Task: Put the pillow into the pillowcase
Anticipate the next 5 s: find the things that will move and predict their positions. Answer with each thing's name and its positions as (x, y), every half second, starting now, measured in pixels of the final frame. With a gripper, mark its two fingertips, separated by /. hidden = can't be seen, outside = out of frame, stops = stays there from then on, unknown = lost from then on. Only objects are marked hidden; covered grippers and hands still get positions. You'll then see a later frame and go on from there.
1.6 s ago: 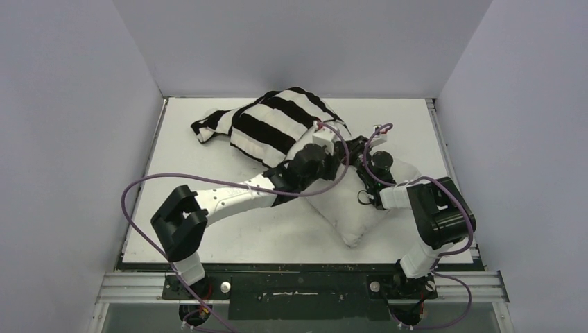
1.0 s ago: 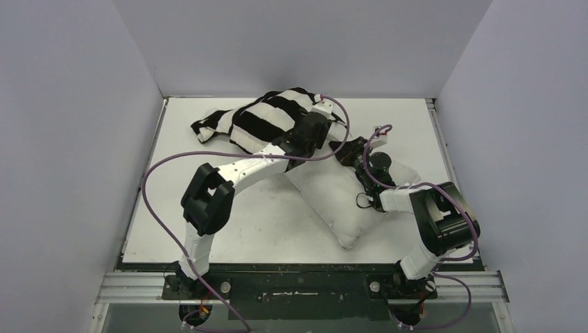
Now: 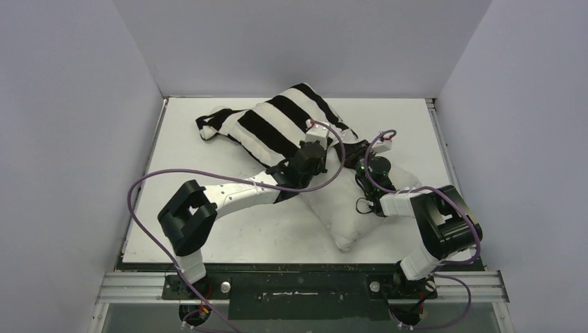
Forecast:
white pillow: (338, 175) (338, 174) (337, 174) (328, 169) (323, 163) (303, 172) (288, 185) (293, 185) stops
black and white striped pillowcase: (275, 124) (274, 124) (273, 123) (268, 121) (257, 123) (233, 129) (210, 141) (217, 159) stops
robot's left gripper: (322, 153)/(324, 154) (276, 132)/(295, 135) (272, 155)/(283, 156) (266, 148)/(268, 148) (266, 163)/(267, 163) (272, 126)/(274, 126) (285, 131)/(287, 131) (248, 113)/(264, 114) (224, 133)/(241, 135) (238, 135)/(240, 135) (238, 136)/(240, 137)
robot's right gripper: (336, 143)/(337, 144) (331, 135)/(349, 134) (296, 174)/(315, 153) (290, 157)/(296, 152) (290, 145)/(293, 144) (287, 141)/(290, 140) (288, 147)/(300, 147) (284, 148)/(298, 140) (283, 149)/(298, 139) (281, 142)/(301, 128) (257, 146)/(275, 129)

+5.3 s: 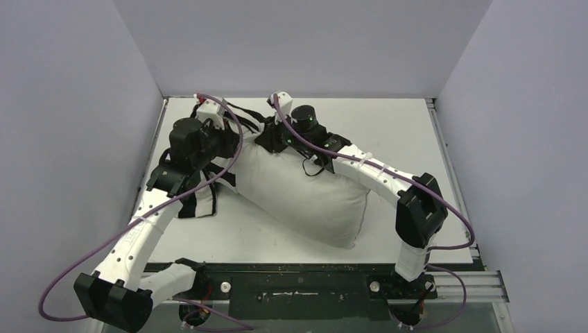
white pillow: (294, 185) (293, 184) (301, 178) (308, 171) (316, 165) (316, 165) (318, 166) (319, 166) (319, 165) (319, 162) (314, 157)
black and white striped pillowcase: (214, 158) (213, 159) (227, 151) (240, 143) (254, 135) (251, 134) (249, 132) (249, 131) (249, 132) (246, 130) (242, 126)
robot's left gripper: (239, 135)/(241, 136) (256, 138)/(257, 139) (287, 140)/(288, 141) (269, 113)/(282, 115) (263, 122)/(273, 124) (269, 126)/(279, 128) (289, 131)/(290, 131) (286, 141)/(291, 141) (241, 132)/(250, 130) (247, 168)/(255, 165) (247, 163)/(248, 163)
robot's right gripper: (256, 141)/(259, 139) (258, 131)/(260, 131) (278, 126)/(280, 127) (293, 118)/(310, 121) (292, 124)/(314, 116) (292, 135)/(311, 125) (295, 124)/(297, 124) (296, 122)/(301, 123) (281, 134)/(299, 122) (267, 174)/(279, 154) (258, 160)/(271, 143)

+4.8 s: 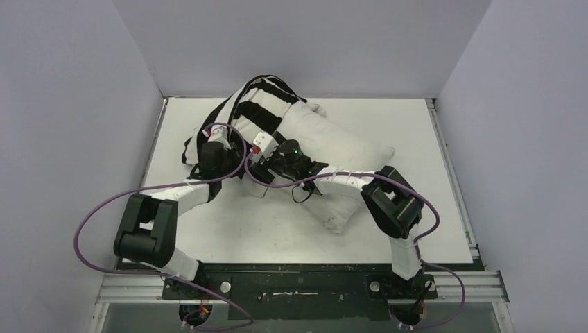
white pillow: (317, 159) (308, 153) (309, 153) (309, 153) (306, 151) (302, 148) (299, 147) (299, 161) (306, 172) (314, 174) (319, 176)
black and white striped pillowcase: (243, 128) (241, 121) (241, 121) (241, 120) (239, 120) (231, 123) (220, 127) (208, 116) (221, 121) (238, 135) (247, 137)
robot's left gripper: (246, 162)/(250, 161) (241, 164)/(243, 163) (232, 161)/(244, 157) (237, 154)/(238, 153) (239, 154)/(240, 154) (238, 154)/(239, 154) (248, 168)/(249, 168) (254, 117)/(255, 117) (263, 118)/(269, 117) (252, 118)/(268, 123) (272, 125)/(289, 133)
robot's right gripper: (261, 167)/(274, 147) (262, 145)/(264, 144) (264, 145)/(266, 143) (257, 151)/(271, 137) (253, 156)/(267, 137) (250, 133)/(252, 131) (251, 136)/(253, 135) (264, 116)/(266, 116) (272, 127)/(281, 131) (294, 131)/(305, 133) (328, 133)/(347, 133)

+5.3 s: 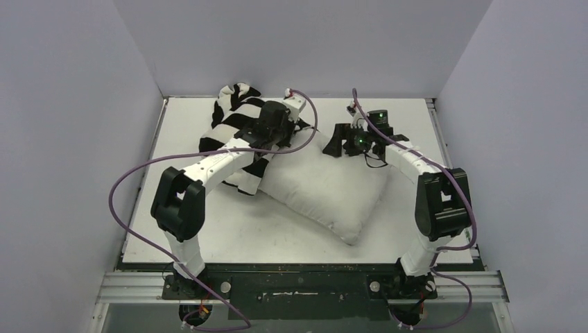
white pillow: (319, 176) (316, 183) (314, 185) (314, 186) (315, 187) (316, 185) (316, 177) (310, 178) (282, 215) (285, 213) (290, 207)
black and white striped pillowcase: (248, 136) (252, 135) (254, 137) (254, 135) (255, 134) (257, 133) (259, 129) (252, 134) (216, 163) (216, 161) (218, 156)
robot's left gripper: (291, 133)/(293, 134) (329, 151)/(331, 152) (302, 136)/(315, 141) (256, 157)/(272, 162) (252, 168)/(259, 170) (261, 162)/(263, 163) (272, 158)/(274, 158) (282, 151)/(284, 151) (291, 146)/(294, 147) (254, 122)/(268, 125) (250, 139)/(264, 143)
robot's right gripper: (323, 152)/(337, 151) (324, 155)/(329, 156) (329, 145)/(346, 148) (297, 163)/(321, 152) (274, 190)/(294, 165) (271, 187)/(277, 176) (278, 154)/(281, 153) (279, 153)/(282, 152) (269, 175)/(270, 174) (296, 160)/(298, 160) (295, 160)/(297, 160)

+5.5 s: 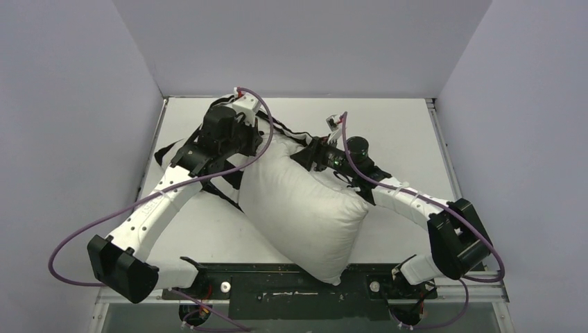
white pillow: (295, 202) (290, 201) (294, 201) (295, 202) (295, 203) (295, 202) (295, 203) (299, 204) (304, 202) (312, 190) (312, 191)
black and white striped pillowcase: (220, 151) (216, 151) (216, 151) (216, 151) (217, 151) (217, 151) (217, 151) (220, 149) (227, 147) (238, 151) (238, 152)
robot's left gripper: (260, 138)/(262, 139) (258, 143)/(260, 144) (261, 142)/(263, 143) (264, 145)/(266, 146) (280, 152)/(282, 153) (258, 136)/(268, 140) (265, 136)/(267, 137) (289, 153)/(290, 153) (291, 142)/(296, 144) (265, 127)/(273, 129) (265, 144)/(274, 147)
robot's right gripper: (288, 158)/(300, 155) (275, 152)/(287, 149) (272, 145)/(286, 141) (271, 144)/(273, 144) (278, 141)/(279, 141) (278, 141)/(279, 141) (278, 141)/(279, 141) (283, 137)/(285, 137) (298, 130)/(306, 132) (305, 132)/(326, 126) (286, 158)/(307, 144)

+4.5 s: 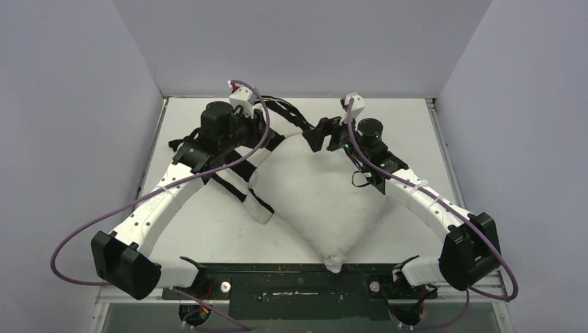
white pillow: (312, 189) (312, 192) (313, 191) (314, 191) (314, 190) (314, 190) (316, 185) (319, 181) (317, 175) (315, 170) (312, 164)
black and white striped pillowcase: (239, 152) (238, 152) (240, 150) (246, 146) (247, 147) (248, 148) (249, 146) (249, 144) (248, 136) (247, 127) (245, 121)
robot's left gripper: (264, 129)/(273, 131) (265, 144)/(274, 147) (274, 142)/(276, 143) (291, 162)/(292, 162) (273, 148)/(282, 148) (234, 161)/(251, 158) (224, 179)/(242, 171) (230, 183)/(242, 176) (242, 184)/(256, 179) (253, 180)/(254, 179) (267, 169)/(268, 169)
robot's right gripper: (304, 133)/(326, 126) (284, 161)/(305, 147) (294, 151)/(296, 150) (301, 145)/(303, 145) (304, 142)/(311, 142) (287, 154)/(311, 141) (264, 196)/(281, 170) (279, 175)/(280, 173) (281, 164)/(283, 162) (276, 157)/(279, 155) (278, 130)/(280, 130)

